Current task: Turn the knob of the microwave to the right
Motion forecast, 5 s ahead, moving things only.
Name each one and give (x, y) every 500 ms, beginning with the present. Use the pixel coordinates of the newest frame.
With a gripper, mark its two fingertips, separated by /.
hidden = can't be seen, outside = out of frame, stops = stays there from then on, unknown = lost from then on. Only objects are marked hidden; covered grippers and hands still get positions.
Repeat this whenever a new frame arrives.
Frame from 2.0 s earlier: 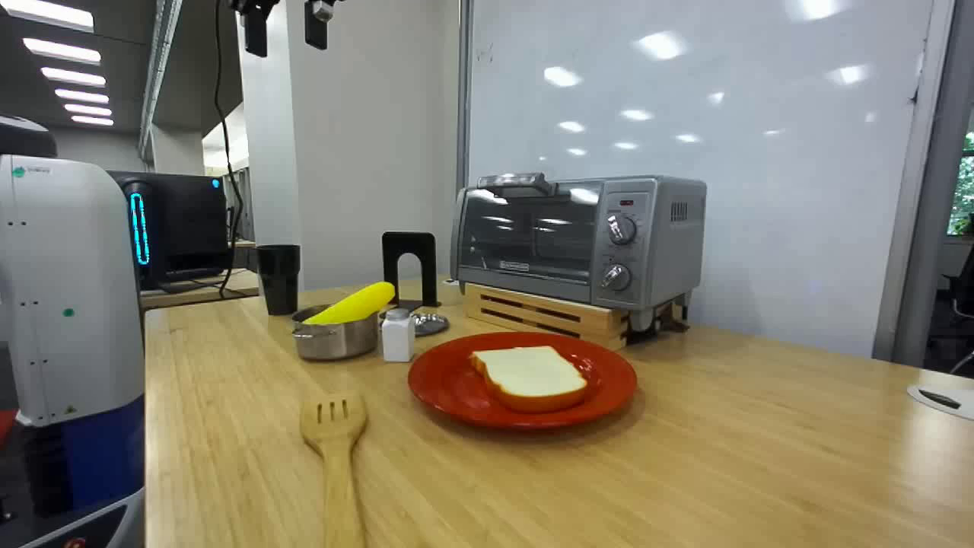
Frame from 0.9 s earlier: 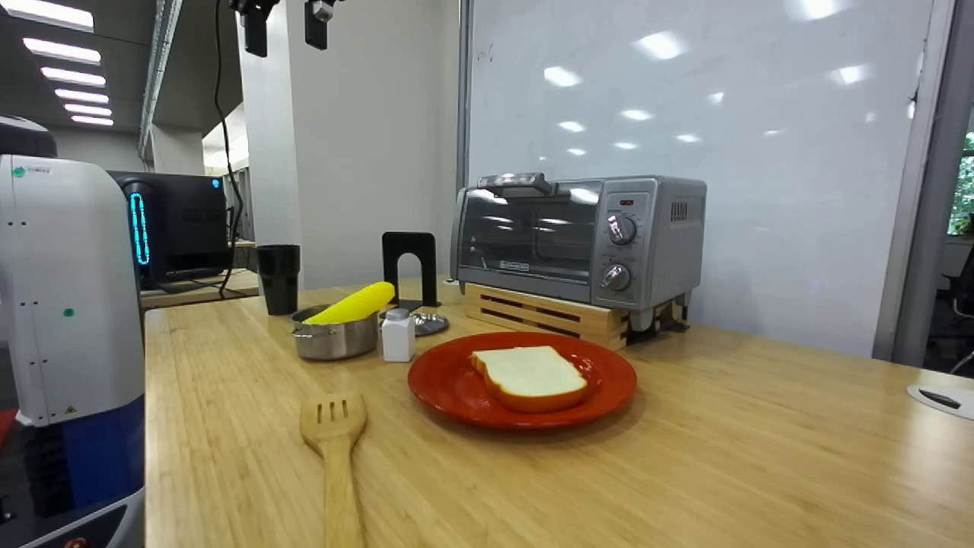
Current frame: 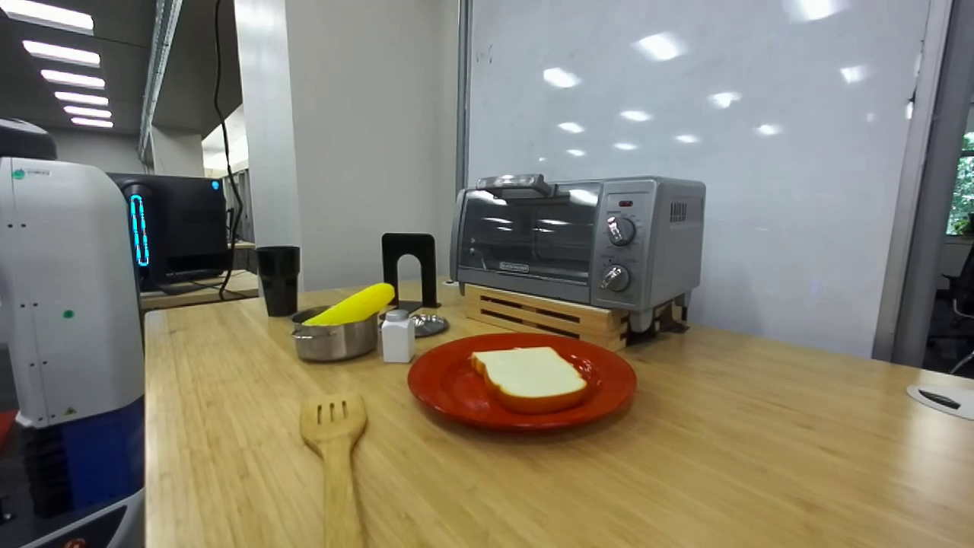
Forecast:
gripper: outside outside (566, 31)/(490, 48) (613, 81)/(528, 106) (630, 112)/(553, 142) (632, 111)/(554, 141) (672, 151)/(593, 180) (666, 183)/(591, 211) (666, 189)/(593, 219) (665, 208)/(597, 237) (655, 215)/(592, 243)

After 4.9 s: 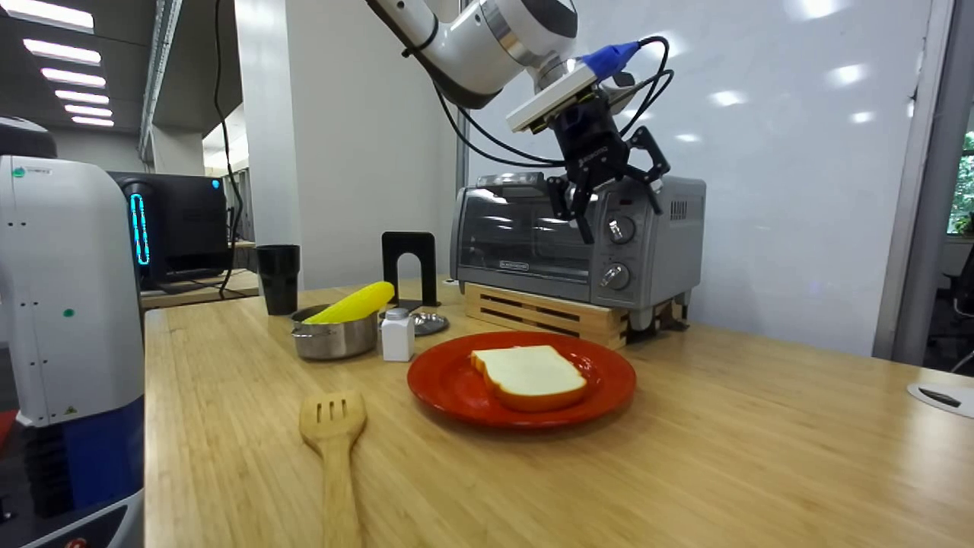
gripper: (655, 215)/(592, 242) (656, 217)/(594, 244) (655, 219)/(594, 246) (652, 217)/(592, 245) (641, 234)/(606, 250) (624, 244)/(616, 247) (622, 245)/(614, 247) (620, 247)/(611, 248) (615, 245)/(606, 245) (619, 237)/(609, 235) (656, 168)/(606, 163)

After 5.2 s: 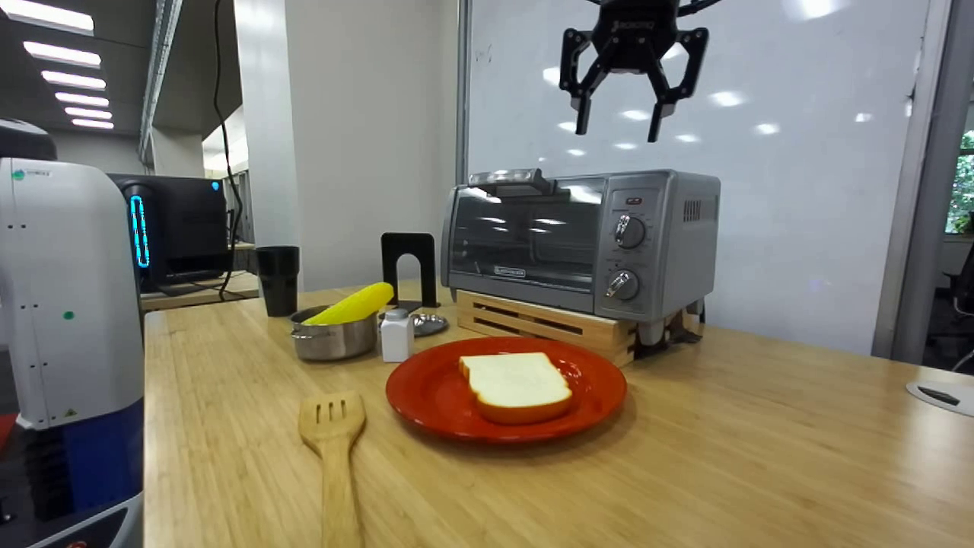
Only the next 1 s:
gripper: (651, 143)/(586, 137) (565, 86)/(493, 85) (475, 110)/(417, 116)

